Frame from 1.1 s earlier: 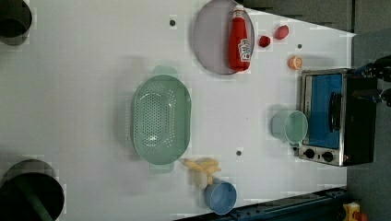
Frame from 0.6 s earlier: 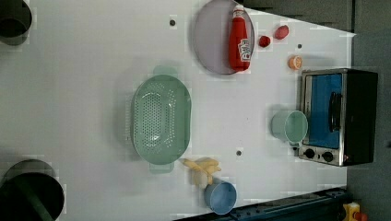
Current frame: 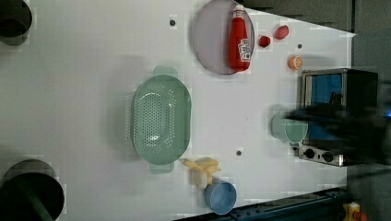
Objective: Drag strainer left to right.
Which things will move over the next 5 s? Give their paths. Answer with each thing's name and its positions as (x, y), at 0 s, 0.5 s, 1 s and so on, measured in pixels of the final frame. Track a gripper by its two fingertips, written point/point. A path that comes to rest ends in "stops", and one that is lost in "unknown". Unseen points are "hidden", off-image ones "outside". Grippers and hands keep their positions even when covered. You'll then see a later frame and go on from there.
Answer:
green oval strainer: (161, 120) (161, 120) (161, 120) (164, 118) (174, 115) (180, 117) (192, 118) (217, 112) (235, 112) (253, 112) (263, 112)
black robot gripper: (284, 117)/(307, 125) (218, 115)/(235, 138) (164, 114)/(175, 147) (157, 111)/(164, 141) (176, 107)/(181, 135) (186, 112)/(189, 141) (198, 110)/(201, 138) (222, 104)/(224, 131) (237, 104)/(239, 130) (253, 104)/(255, 129) (264, 103)/(269, 127)

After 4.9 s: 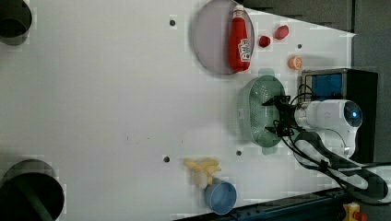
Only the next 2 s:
black robot gripper: (261, 104)/(265, 128) (277, 100)/(284, 126) (309, 101)/(319, 132) (353, 116)/(367, 146) (378, 124)/(389, 153)

